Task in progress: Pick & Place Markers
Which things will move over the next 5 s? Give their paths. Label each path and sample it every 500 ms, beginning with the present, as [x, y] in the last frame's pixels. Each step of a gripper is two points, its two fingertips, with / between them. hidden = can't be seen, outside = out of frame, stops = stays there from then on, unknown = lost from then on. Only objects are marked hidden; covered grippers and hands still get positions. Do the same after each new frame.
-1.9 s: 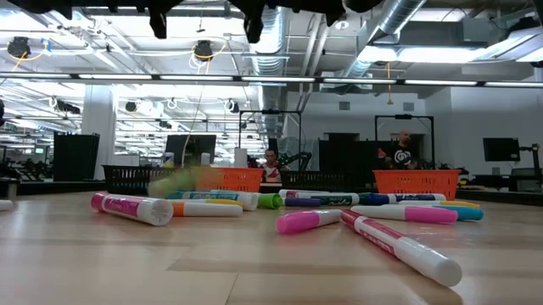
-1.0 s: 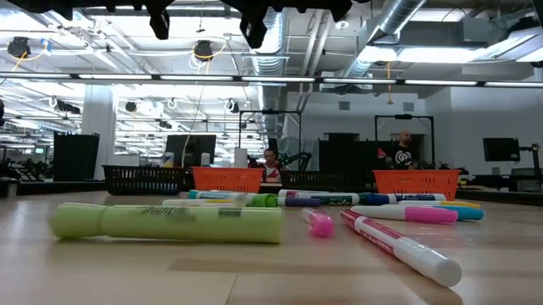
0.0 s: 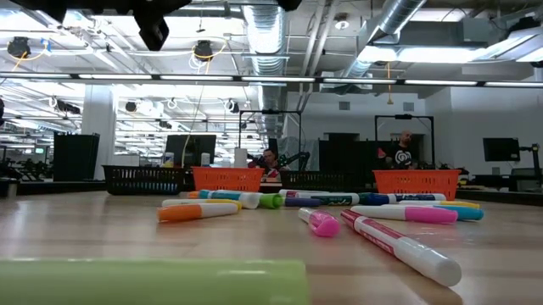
yellow-green Sharpie highlighter: [59, 297] [102, 261] [141, 235] [191, 216] [217, 208] [221, 210] [220, 209] [224, 208] [231, 207] [227, 173] [217, 115]
robot's right gripper: outside outside outside/[140, 23] [191, 197]/[193, 206] [207, 215]/[211, 223] [226, 165]/[226, 170] [231, 168]/[228, 171] [243, 194]/[240, 193] [252, 215]/[250, 212] [254, 213]/[254, 213] [243, 147]/[243, 150]

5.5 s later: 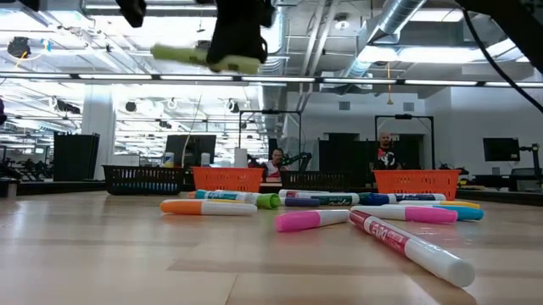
yellow-green Sharpie highlighter: [206, 58] [205, 29] [204, 0] [204, 1] [204, 2] [203, 1] [194, 0] [190, 6] [184, 23] [173, 70] [162, 121]
robot's left gripper: outside outside [175, 5]/outside [183, 2]/outside outside outside outside outside outside [192, 65]/[194, 63] [187, 122]/[189, 122]
robot's right gripper: [216, 59]/[217, 63] [198, 12]/[200, 16] outside outside outside outside outside outside [200, 18]/[201, 26] [230, 44]/[230, 52] [236, 52]/[236, 59]

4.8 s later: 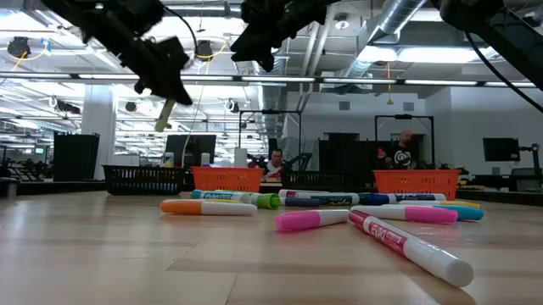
yellow-green Sharpie highlighter: [169, 107] [152, 141] [143, 156] hidden hidden hidden hidden hidden hidden hidden hidden
robot's left gripper: [189, 104]/[191, 103] [174, 147]/[176, 148] [161, 167]/[162, 168] [161, 173]/[162, 174] [166, 156]/[170, 158] [169, 49]/[174, 40] [162, 7]/outside outside outside [162, 1]/outside [163, 2]/outside
robot's right gripper: [234, 49]/[234, 57] [238, 54]/[238, 60] [240, 53]/[239, 59] [239, 52]/[238, 59] [250, 60]/[249, 66] [294, 51]/[291, 61] [304, 61]/[301, 71] [389, 128]/[384, 132] [414, 155]/[408, 158] [419, 181]/[409, 185] [415, 191]/[404, 194]

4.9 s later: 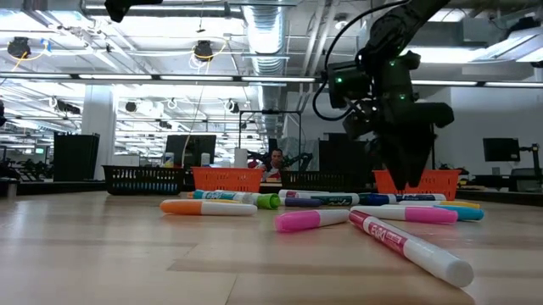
blue Expo marker: [402, 199] [402, 199] [401, 199] [387, 144] [364, 53] hidden [231, 3] [226, 3] [221, 4] [221, 5] [219, 16]
robot's left gripper: [163, 2]/outside [163, 4]/outside [163, 5]/outside [163, 5]/outside [171, 15]/[170, 0] [187, 8]/outside outside outside [234, 0]/outside outside outside
robot's right gripper: [413, 187]/[402, 190] [424, 211]/[414, 211] [424, 211]/[421, 211] [438, 189]/[435, 190] [371, 74]/[369, 78] outside outside/[245, 1] outside outside outside outside/[226, 14]

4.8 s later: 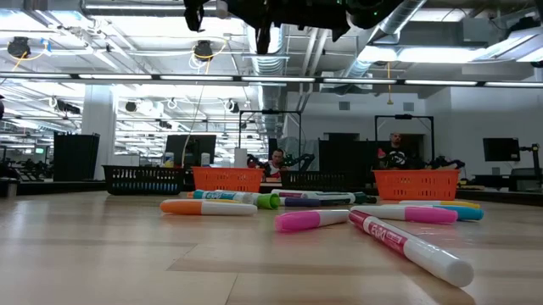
blue Expo marker: [221, 6] [216, 32] [216, 93] [227, 138] [228, 152] [227, 158] hidden hidden hidden hidden hidden
robot's left gripper: outside [228, 28]/[228, 23] [226, 89]/[228, 87] [242, 134]/[243, 134] [234, 156]/[235, 156] [234, 162]/[234, 162] [235, 159]/[234, 160] [228, 48]/[229, 41] [211, 15]/[209, 1] [211, 12]/outside [204, 43]/[203, 27]
robot's right gripper: outside [250, 4]/[242, 31] [280, 18]/[273, 37] [299, 41]/[296, 54] [307, 53]/[306, 63] [303, 45]/[302, 56] [304, 42]/[302, 54] [334, 15]/[329, 28] [358, 16]/[351, 33] [329, 32]/[326, 49] [306, 90]/[307, 97]

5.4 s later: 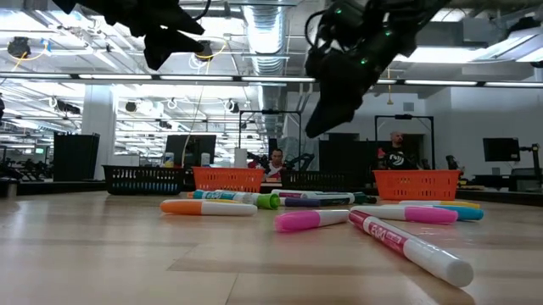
magenta Expo marker: [302, 196] [302, 196] [302, 196] [301, 195] [298, 98] [348, 0] [281, 58] [251, 114] [238, 138] [231, 153] [229, 158]
robot's left gripper: [204, 48]/[203, 33] [205, 47]/[204, 32] [205, 46]/[205, 31] [206, 47]/[206, 33] [206, 47]/[206, 33] [206, 47]/[206, 32] [206, 48]/[207, 34] [192, 20]/[192, 5] [187, 14]/[187, 0] stops
robot's right gripper: [306, 132]/[308, 136] [299, 167]/[300, 169] [296, 200]/[296, 199] [296, 205]/[297, 204] [272, 96]/[273, 100] outside [269, 56]/[269, 59] [240, 111]/[240, 112] [223, 135]/[224, 136] [226, 148]/[226, 148] [224, 164]/[224, 164]

